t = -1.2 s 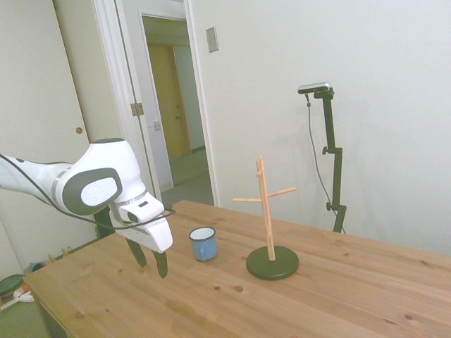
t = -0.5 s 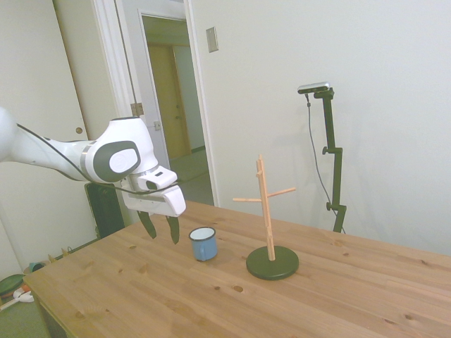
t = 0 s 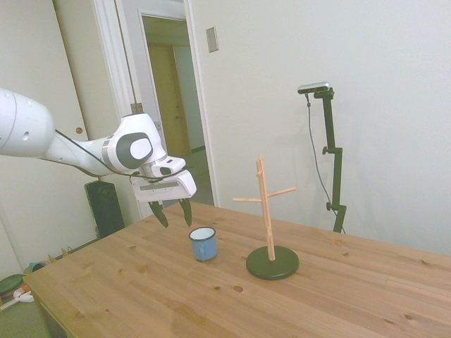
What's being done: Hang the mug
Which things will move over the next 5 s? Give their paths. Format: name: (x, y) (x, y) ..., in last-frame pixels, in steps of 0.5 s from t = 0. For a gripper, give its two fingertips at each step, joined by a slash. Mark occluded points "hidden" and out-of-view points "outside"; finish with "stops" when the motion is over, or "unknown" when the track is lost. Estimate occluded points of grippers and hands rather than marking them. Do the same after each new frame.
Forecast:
blue mug: (204, 244) (204, 244) (204, 244) (204, 244) (204, 244) (206, 243) (209, 238) (212, 217) (216, 196) (224, 187) (232, 187)
gripper: (189, 223)/(168, 224) (197, 227)/(177, 228) (199, 233)/(178, 234) (202, 236)/(182, 237) (198, 238)/(188, 238) (197, 240)/(194, 240) (197, 232)/(197, 232) (192, 195)/(192, 195) (203, 186)/(203, 186) (214, 185)/(214, 185) (219, 186)/(219, 186)

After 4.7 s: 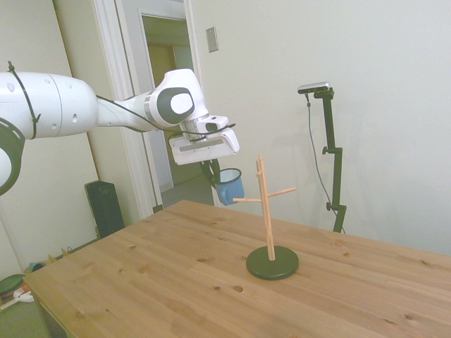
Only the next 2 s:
blue mug: (229, 187) (235, 187) (240, 187) (246, 189) (247, 191)
gripper: (217, 186)/(217, 186) (222, 186)/(222, 186) (227, 186)/(227, 186) (233, 188)/(233, 188) (234, 189)/(234, 189)

